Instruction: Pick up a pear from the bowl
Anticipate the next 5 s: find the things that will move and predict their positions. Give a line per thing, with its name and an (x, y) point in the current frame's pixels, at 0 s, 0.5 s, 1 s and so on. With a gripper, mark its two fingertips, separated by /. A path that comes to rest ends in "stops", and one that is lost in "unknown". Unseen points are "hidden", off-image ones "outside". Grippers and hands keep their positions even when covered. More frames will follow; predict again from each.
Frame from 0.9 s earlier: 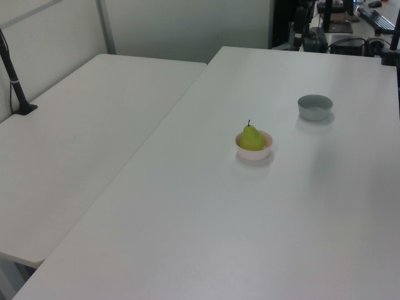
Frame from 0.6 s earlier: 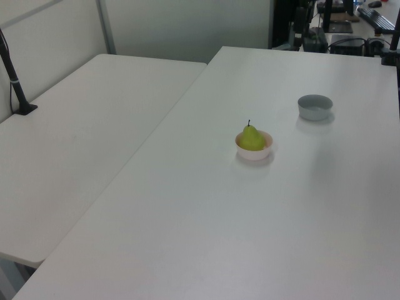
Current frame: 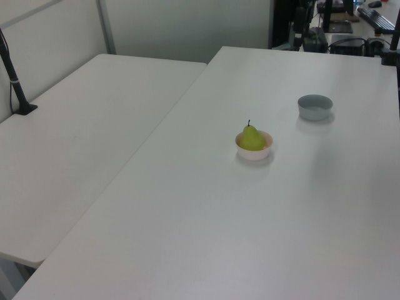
green pear: (252, 139) (252, 139) (252, 139) (252, 139) (252, 139) (252, 139) (252, 139) (252, 139) (252, 136) (252, 124) (258, 99)
gripper: (304, 37)/(297, 46) (302, 38)/(300, 47) (292, 58)/(295, 69) (270, 87)/(272, 100) (255, 115)/(250, 129) (255, 126)/(249, 141) (254, 130)/(248, 145) (254, 136)/(250, 147) (253, 134)/(250, 146) (253, 122)/(249, 133) (259, 93)/(255, 104)

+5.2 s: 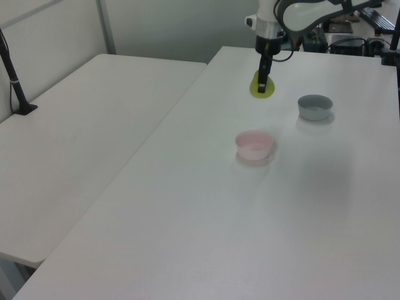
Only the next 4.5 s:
green pear: (262, 86) (278, 74) (283, 80) (282, 91) stops
gripper: (264, 82)/(261, 92) (280, 70)/(279, 80) (285, 78)/(284, 87) (284, 87)/(282, 96) (284, 89)/(282, 98) (283, 80)/(279, 93) (285, 61)/(282, 73) (309, 36)/(304, 48) (306, 41)/(301, 50) (298, 43)/(292, 53)

